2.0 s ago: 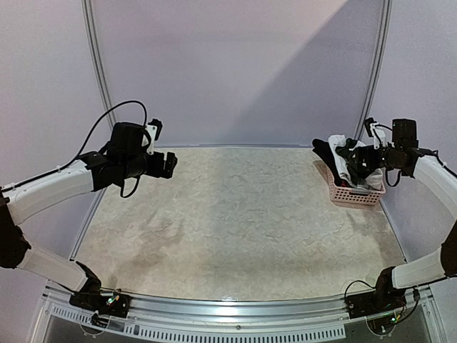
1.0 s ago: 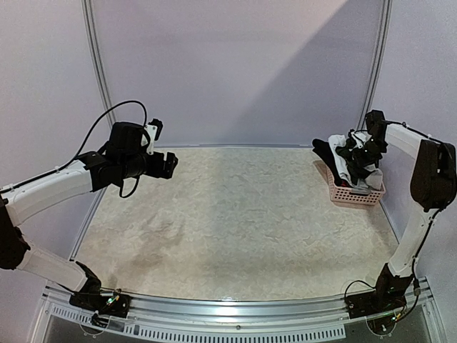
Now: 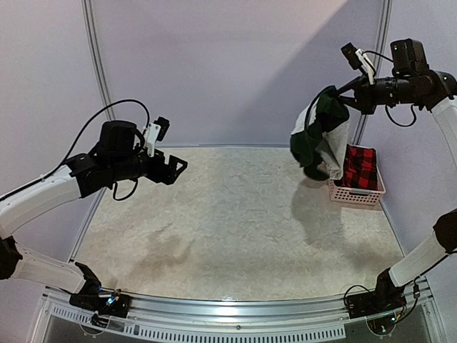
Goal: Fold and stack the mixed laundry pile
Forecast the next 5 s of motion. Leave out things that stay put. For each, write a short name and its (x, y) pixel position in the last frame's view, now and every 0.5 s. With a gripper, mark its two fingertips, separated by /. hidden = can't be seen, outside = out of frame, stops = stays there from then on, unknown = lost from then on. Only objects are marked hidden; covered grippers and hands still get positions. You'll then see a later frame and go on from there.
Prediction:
white and green T-shirt: (320, 133) (294, 168) (268, 203) (247, 232) (247, 232) (247, 229) (248, 224) (225, 191) (173, 229) (168, 234) (167, 234)
robot's left gripper: (163, 155)/(186, 165) (147, 146)/(171, 156) (166, 161)/(190, 173) (200, 222)/(217, 238) (210, 242)/(227, 259) (186, 248)/(206, 262) (199, 249)/(204, 252) (168, 157)/(169, 157) (142, 182)/(143, 182) (114, 203)/(115, 203) (109, 198)/(110, 198)
robot's right gripper: (332, 96)/(333, 95) (284, 70)/(283, 70) (313, 147)/(319, 150) (298, 217)/(299, 201) (283, 251)/(276, 227) (270, 277)/(259, 255) (259, 227)/(259, 226) (267, 165)/(268, 163) (273, 207)/(273, 203) (228, 259)/(220, 241) (187, 275)/(180, 262)

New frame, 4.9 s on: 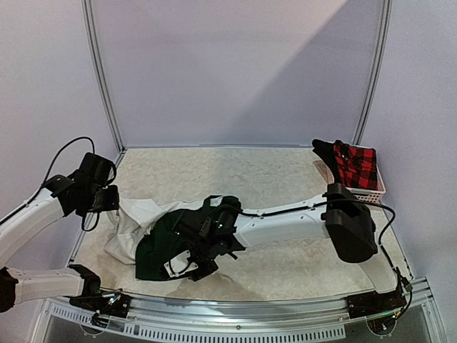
white and green T-shirt: (168, 234) (168, 222) (206, 159) (217, 117) (212, 111) (228, 169) (243, 209) (242, 218) stops
robot's left gripper: (109, 200)/(110, 200) (112, 181)/(113, 181) (130, 135)/(131, 135) (147, 52)/(148, 52) (140, 42)/(140, 42) (137, 180)/(138, 180) (174, 205)/(175, 206) (162, 211)/(173, 216) (165, 225)/(175, 228) (167, 223)/(176, 225) (170, 229)/(172, 230)
robot's right gripper: (190, 278)/(181, 262) (200, 243)/(200, 242) (286, 86)/(287, 86) (315, 30)/(316, 30) (333, 20)/(333, 20) (354, 127)/(355, 126) (333, 134)/(334, 134) (326, 154)/(327, 154) (324, 160)/(324, 160) stops

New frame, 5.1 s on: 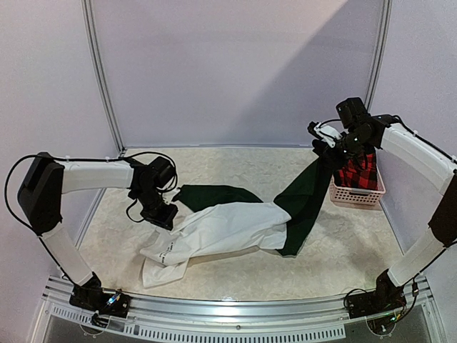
white and green T-shirt: (239, 219) (232, 177) (224, 135) (222, 125) (228, 191) (220, 229) (222, 229) (232, 232) (237, 234) stops
robot's left gripper: (171, 229)/(172, 229) (165, 192)/(165, 192) (157, 91)/(157, 91) (110, 37)/(110, 37) (122, 199)/(122, 199) (124, 184)/(140, 183) (130, 198)/(141, 196) (144, 203)/(153, 201) (156, 177)/(166, 175) (141, 172)/(153, 168) (151, 184)/(157, 182)
robot's right gripper: (325, 160)/(325, 159) (323, 145)/(324, 145) (316, 78)/(316, 78) (346, 21)/(346, 20) (340, 200)/(339, 187) (301, 172)/(302, 158) (279, 185)/(283, 178) (295, 194)/(298, 190) (318, 214)/(324, 209) (312, 168)/(319, 161) (289, 173)/(297, 167)

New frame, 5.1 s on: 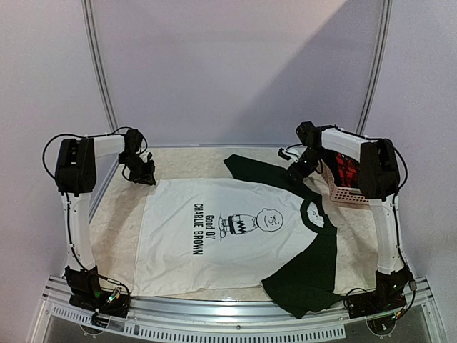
white and green T-shirt: (239, 235) (240, 239) (240, 242) (240, 242) (240, 243) (239, 244) (239, 245) (239, 245) (239, 245) (239, 244) (238, 239)
robot's right gripper: (290, 183)/(299, 177) (306, 198)/(308, 196) (308, 194)/(314, 189) (292, 183)/(299, 180) (292, 188)/(294, 187) (271, 198)/(272, 194) (272, 175)/(277, 168) (271, 189)/(279, 186) (272, 197)/(278, 196) (281, 188)/(282, 187) (292, 176)/(292, 176)

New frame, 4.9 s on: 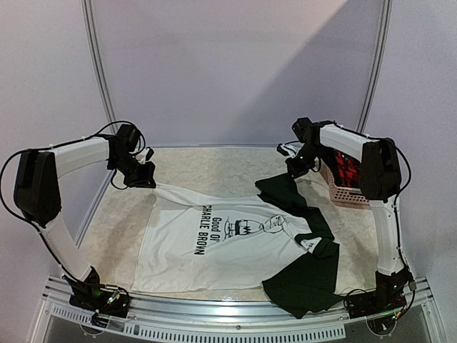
white and green T-shirt: (239, 243) (235, 229) (234, 184) (236, 142) (235, 133) (232, 167) (230, 200) (230, 114) (236, 106) (237, 175) (232, 247)
robot's left gripper: (155, 186)/(155, 186) (150, 153)/(150, 153) (142, 117)/(142, 117) (112, 73)/(112, 73) (40, 57)/(40, 56) (55, 51)/(55, 51) (132, 126)/(132, 126) (110, 63)/(110, 63) (47, 40)/(47, 40) (79, 39)/(79, 39) (146, 162)/(146, 162)
robot's right gripper: (289, 179)/(290, 179) (299, 145)/(299, 144) (320, 83)/(321, 82) (357, 30)/(358, 29) (456, 10)/outside outside (330, 95)/(330, 94) (366, 28)/(367, 28) outside outside (327, 143)/(328, 142)

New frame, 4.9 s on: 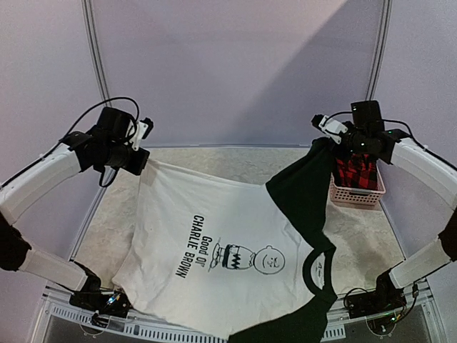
white and green T-shirt: (233, 249) (231, 233) (234, 222) (234, 216) (234, 221) (233, 225) (233, 229) (233, 231) (234, 231) (233, 232) (233, 234)
robot's left gripper: (144, 160)/(145, 160) (152, 166)/(152, 166) (155, 158)/(155, 158) (155, 145)/(155, 145) (156, 148)/(157, 148) (150, 153)/(150, 153) (149, 160)/(150, 160) (154, 169)/(154, 169) (153, 166)/(153, 166) (153, 159)/(153, 159) (153, 155)/(153, 156)
robot's right gripper: (329, 141)/(329, 141) (308, 135)/(308, 135) (297, 123)/(297, 122) (291, 118)/(292, 118) (299, 117)/(299, 116) (302, 148)/(303, 147) (307, 154)/(308, 154) (318, 153)/(319, 152) (324, 152)/(324, 151) (319, 168)/(320, 168) (313, 173)/(313, 172)

